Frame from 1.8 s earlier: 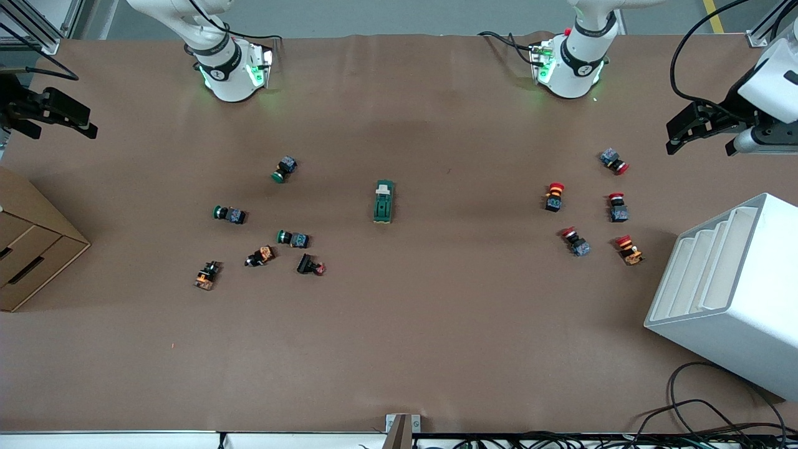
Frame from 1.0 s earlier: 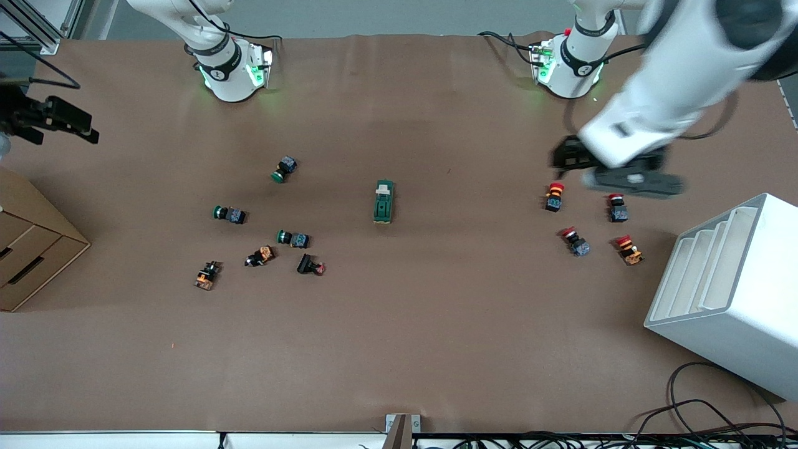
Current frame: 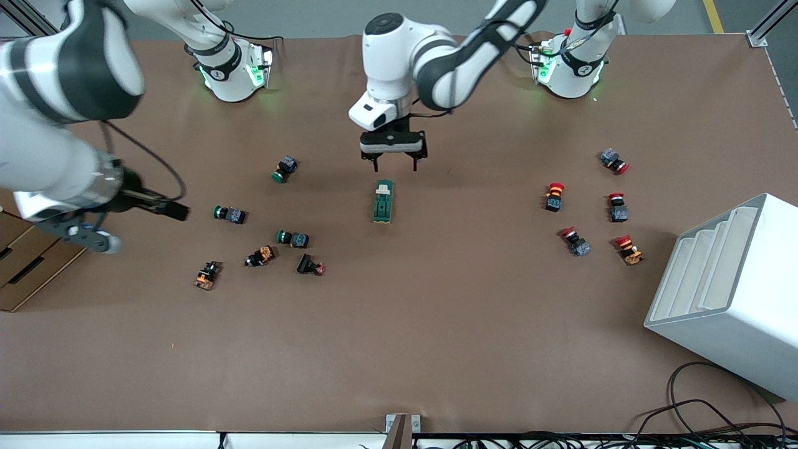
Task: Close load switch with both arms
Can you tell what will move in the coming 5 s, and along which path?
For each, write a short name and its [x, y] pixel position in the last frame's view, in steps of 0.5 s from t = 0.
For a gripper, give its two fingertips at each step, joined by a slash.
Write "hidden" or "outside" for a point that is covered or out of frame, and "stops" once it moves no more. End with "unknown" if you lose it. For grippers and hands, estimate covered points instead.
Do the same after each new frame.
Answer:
robot's left gripper: [378, 170]/[413, 169] [363, 172]/[394, 173] [369, 178]/[398, 180] [374, 185]/[404, 187] stops
robot's right gripper: [144, 198]/[184, 214] [256, 176]/[278, 210] [319, 175]/[330, 212] [354, 181]/[361, 216] [372, 190]/[375, 223] [377, 188]/[381, 219] [383, 179]/[388, 209] [384, 182]/[390, 211] [383, 185]/[389, 215] [381, 188]/[387, 217] [374, 202]/[378, 232]

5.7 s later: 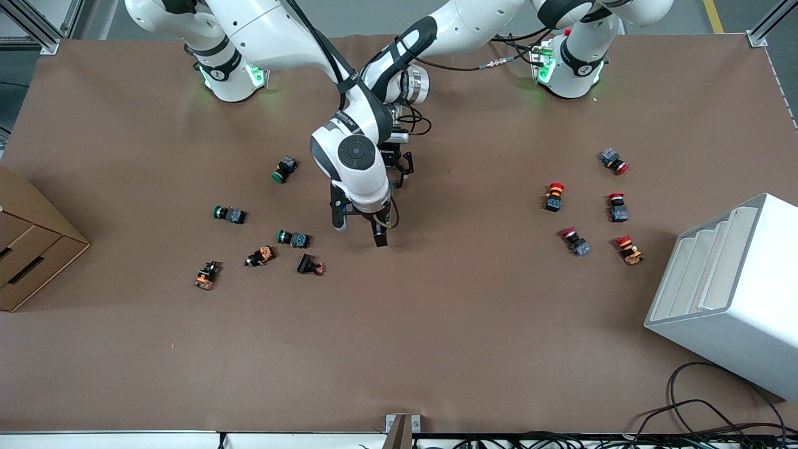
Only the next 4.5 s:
robot's left gripper: [370, 187]/[400, 188] [369, 188]/[399, 190] [369, 199]/[400, 199] [356, 199]/[390, 194] [410, 239]/[447, 226] [531, 252]/[577, 238] [658, 194]/[714, 190] [671, 148]/[725, 146] [658, 131]/[712, 130] [659, 132]/[713, 131]
robot's right gripper: [379, 211]/[383, 241] [380, 221]/[384, 251] [353, 231]/[368, 262] [266, 257]/[298, 277] [141, 238]/[182, 245] [44, 215]/[90, 218] [44, 203]/[92, 204] [46, 194]/[93, 194] [29, 174]/[79, 174] [16, 142]/[69, 142]

